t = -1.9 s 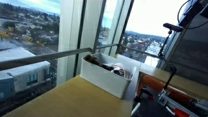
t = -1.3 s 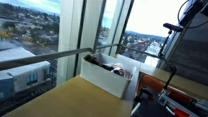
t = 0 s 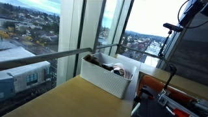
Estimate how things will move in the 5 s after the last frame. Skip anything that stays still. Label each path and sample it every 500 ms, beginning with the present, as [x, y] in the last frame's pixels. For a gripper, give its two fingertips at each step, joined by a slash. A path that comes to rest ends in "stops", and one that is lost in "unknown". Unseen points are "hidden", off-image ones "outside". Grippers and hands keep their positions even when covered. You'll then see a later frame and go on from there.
dark teal garment: [116, 73] [116, 73] [116, 73] [116, 73] [116, 73] [116, 73] [117, 74] [117, 74] [116, 66] [111, 49] [92, 40]
pale pink garment: [123, 71] [123, 71] [123, 71] [123, 71] [123, 71] [123, 71] [123, 73] [124, 75] [127, 68] [127, 51] [123, 31]
brown plush moose: [97, 63] [97, 63] [97, 63] [97, 63] [97, 63] [97, 63] [97, 64] [98, 64] [94, 62] [92, 62] hidden
white knitted cloth: [110, 67] [110, 67] [110, 67] [110, 67] [110, 67] [110, 67] [111, 67] [112, 67] [108, 66] [105, 67] [107, 68]
gripper: [182, 25]/[203, 15] [181, 25]/[201, 15] [142, 14]/[143, 4] [129, 29]/[122, 29] [126, 49]/[119, 52] [126, 62]/[119, 64] [124, 73]/[116, 76] [124, 82]/[118, 84] [122, 64]/[119, 63] [119, 33]/[116, 31] outside

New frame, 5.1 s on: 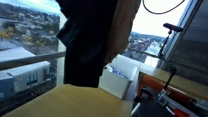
dark teal garment: [86, 39] [67, 46] [57, 66] [75, 79] [68, 97] [65, 107] stops
pale pink garment: [122, 26] [126, 26] [115, 54] [109, 77] [99, 93] [94, 101] stops
gripper: outside outside outside [96, 56]/[91, 57] [103, 65]/[94, 66] [114, 36]/[101, 31] [117, 49]/[107, 49] [115, 58]/[106, 59] [113, 70]/[103, 72] [113, 79]/[105, 79] [112, 79]/[110, 79]

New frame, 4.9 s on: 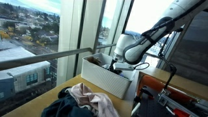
dark teal garment: [65, 107] [65, 107] [65, 107] [65, 107] [65, 107] [65, 107] [67, 107] [69, 108] [69, 109] [67, 107] [65, 106]
brown plush moose: [95, 62] [92, 57] [91, 26] hidden hidden hidden hidden hidden [62, 20] [58, 46] [54, 72]
white knitted cloth: [107, 70] [110, 66] [109, 38] hidden hidden hidden hidden hidden [106, 28] [106, 55] [106, 82]
bright pink garment: hidden [115, 74] [105, 55] [99, 17] hidden hidden hidden hidden [93, 66] [93, 86] [93, 106]
purple checkered garment: [119, 75] [116, 72] [108, 66] [94, 41] [85, 18] [73, 9] [54, 32] [59, 64] [74, 94] [61, 103] [47, 111]
red plush fruit with green leaves: hidden hidden hidden [102, 67] [81, 58] [62, 62] [53, 91] [46, 110] [42, 112] hidden hidden
gripper: [112, 80]/[109, 80] [108, 63]/[108, 62] [109, 33]/[108, 32] outside outside outside outside outside [103, 30]/[101, 29] [110, 73]/[108, 73] [98, 67]/[96, 68]

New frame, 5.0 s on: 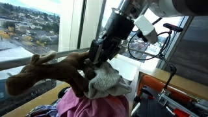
brown plush moose: [54, 72] [50, 89] [47, 106] [50, 107] [52, 108] stops
white knitted cloth: [106, 82] [101, 94] [95, 107] [88, 103] [84, 100] stops
bright pink garment: [93, 106] [96, 105] [99, 105] stops
purple checkered garment: [47, 111] [72, 100] [97, 89] [95, 87] stops
gripper: [98, 67]/[96, 68] [88, 81]/[87, 82] [82, 97]/[79, 99] [80, 81]/[66, 91] [93, 53]/[75, 61] [102, 61]/[92, 69] [87, 67]/[74, 76] [83, 65]/[70, 75] [76, 70]/[62, 80] [75, 76]/[65, 84] [76, 63]/[73, 64]

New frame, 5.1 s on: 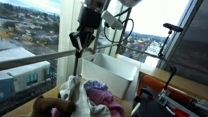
white knitted cloth: [84, 100] [84, 100] [84, 101] [84, 102] [84, 102] [84, 101] [84, 91] [90, 54] [104, 38] [121, 42] hidden
bright pink garment: [100, 104] [100, 104] [100, 104] [100, 104] [100, 104] [100, 104] [100, 103] [96, 103] [94, 103] stops
small white sock: [68, 87] [68, 87] [66, 91] [58, 91] [44, 97] stops
gripper: [78, 57]/[78, 57] [77, 63]/[72, 66] [79, 79]/[66, 91] [80, 80]/[71, 89] [78, 85]/[76, 87] [78, 88]/[78, 88] [76, 66]/[76, 67] [88, 27]/[88, 27] outside [124, 31]/[123, 31] [129, 49]/[125, 50]

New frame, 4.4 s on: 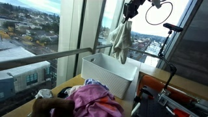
dark teal garment: [65, 106] [65, 106] [65, 106] [65, 106] [65, 106] [65, 106] [65, 106] [65, 106] [67, 106] [71, 105] [74, 104]
pale pink garment: [92, 101] [92, 101] [92, 101] [92, 101] [92, 101] [92, 101] [92, 101] hidden [98, 105] [99, 105] [101, 102]
brown plush moose: [52, 108] [52, 108] [52, 108] [52, 108] [54, 108] [55, 108] [56, 107] [61, 104] [61, 102] [64, 99] [73, 85]
bright pink garment: [94, 103] [94, 103] [94, 103] [94, 103] [93, 105] [92, 106] [92, 105] [97, 89] [103, 57] [112, 31] [123, 16]
purple checkered garment: [96, 85] [96, 85] [96, 85] [95, 86] [95, 88] [94, 91] [96, 97] [101, 99] [98, 78] [101, 58] [112, 41]
red plush fruit with green leaves: hidden hidden hidden hidden hidden hidden hidden hidden hidden [46, 111] [67, 88]
gripper: [123, 23]/[123, 23] [129, 49]/[125, 49] [125, 48]/[116, 48] [109, 62]/[98, 67] [100, 90]/[89, 105] [106, 107]/outside [104, 108]/[99, 115] [107, 83]/[106, 84] [112, 46]/[110, 46] [120, 25]/[119, 25] [133, 10]/[132, 10]

